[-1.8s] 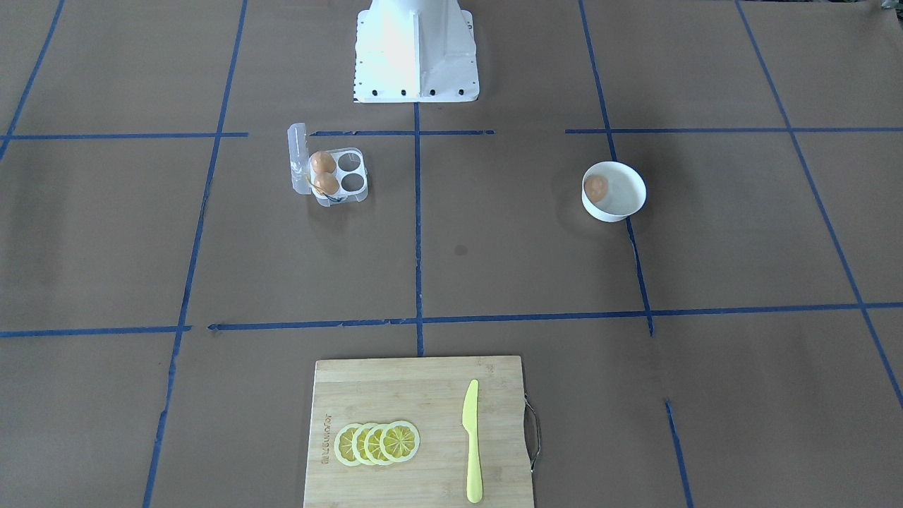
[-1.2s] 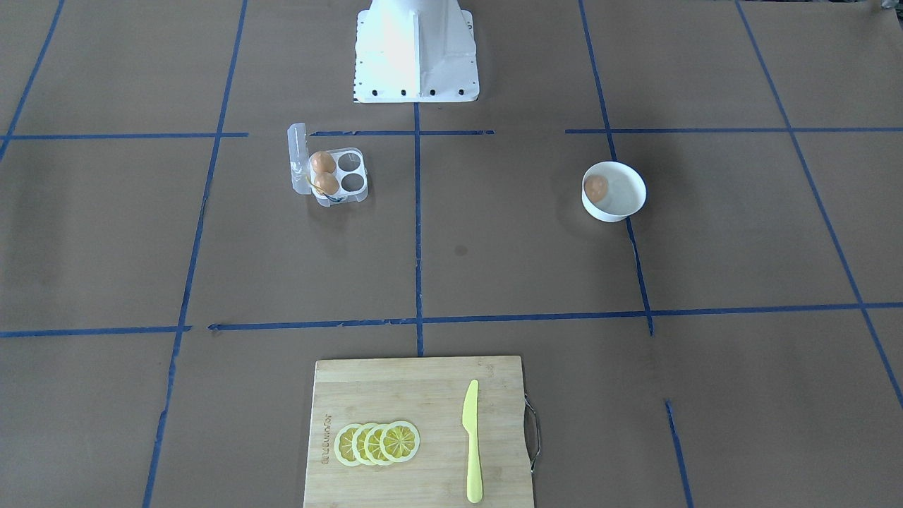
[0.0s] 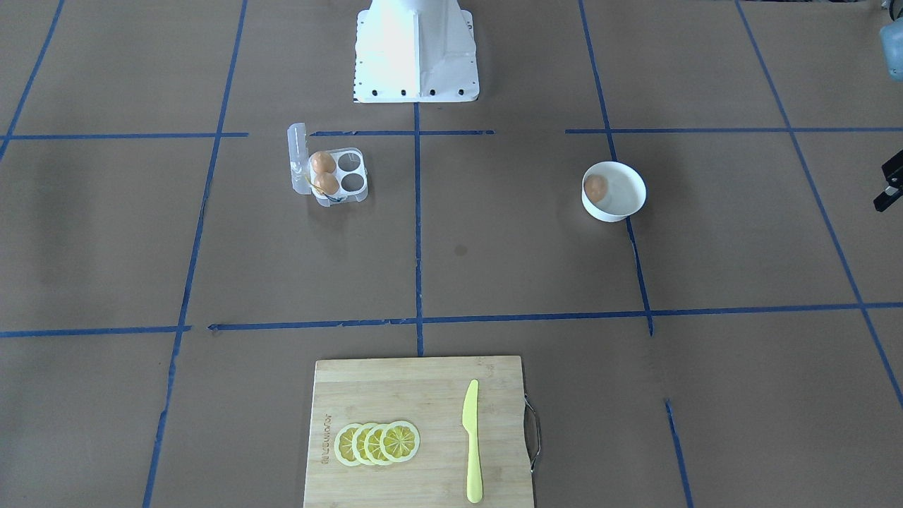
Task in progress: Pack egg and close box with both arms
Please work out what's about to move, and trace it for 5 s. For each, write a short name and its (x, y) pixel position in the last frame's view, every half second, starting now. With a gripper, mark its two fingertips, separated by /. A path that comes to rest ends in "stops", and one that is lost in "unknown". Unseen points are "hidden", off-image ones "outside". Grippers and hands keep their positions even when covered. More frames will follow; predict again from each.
robot's left gripper: outside/(881, 208) outside/(866, 214) (808, 217)/(758, 185) (691, 202)/(653, 189) (647, 189)/(615, 186) (621, 183)/(592, 180) (614, 184)/(590, 179) (620, 189)/(594, 184) (618, 193)/(592, 186) stops

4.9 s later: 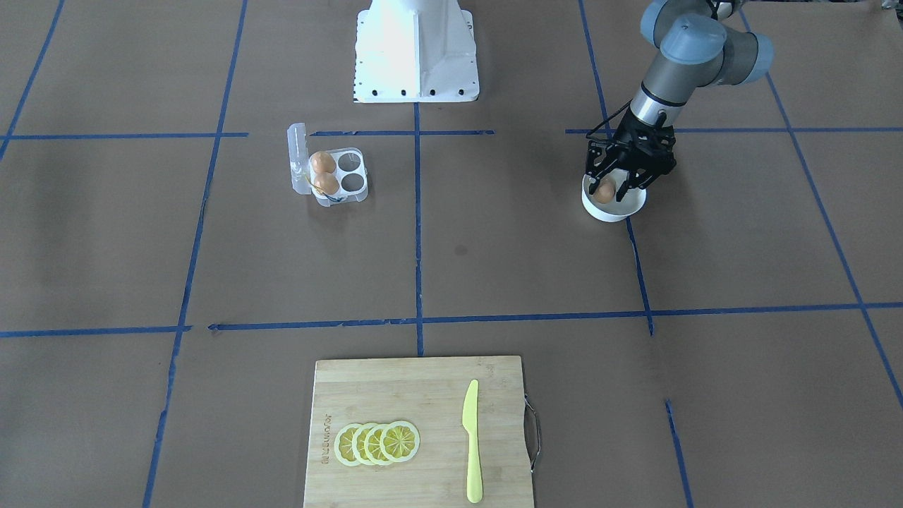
brown egg: (604, 190) (594, 194) (585, 198) (576, 202) (484, 196) (409, 183) (357, 169) (347, 161) (338, 154) (344, 155) (348, 155)
robot's left gripper: (617, 199)/(592, 193) (618, 199)/(596, 193) (638, 208)/(614, 200) (587, 214)/(563, 198) (493, 214)/(473, 193) (409, 192)/(394, 171) (353, 176)/(341, 158) (341, 168)/(330, 150) (341, 164)/(329, 146) (348, 166)/(328, 133) (350, 171)/(328, 133)

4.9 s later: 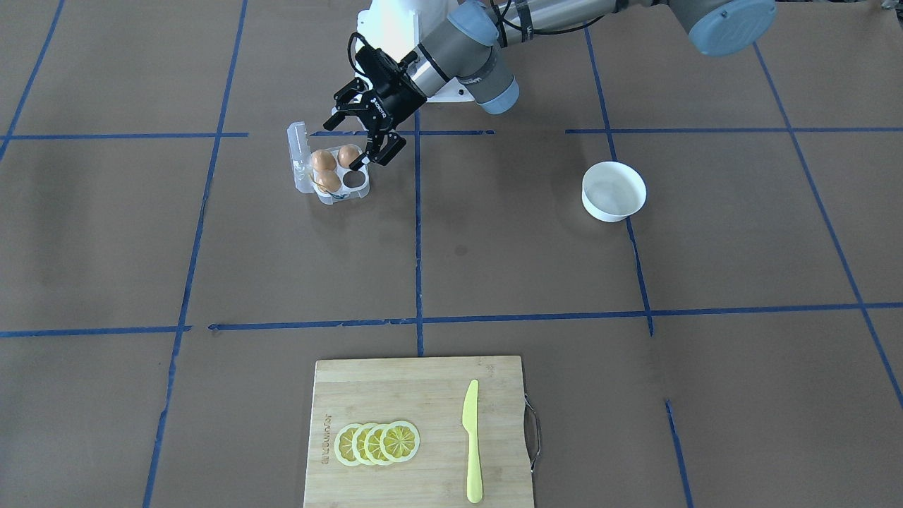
robot's left gripper: (350, 168)/(327, 131) (385, 211)/(361, 168) (543, 261)/(496, 220) (798, 286)/(726, 262) outside outside outside stops
robot's right gripper: outside outside outside outside (5, 269)/outside (133, 239)/(69, 254) (239, 190)/(204, 199) (281, 165)/(277, 166) (292, 158)/(288, 159) (312, 150)/(304, 153) (304, 160)/(298, 162)

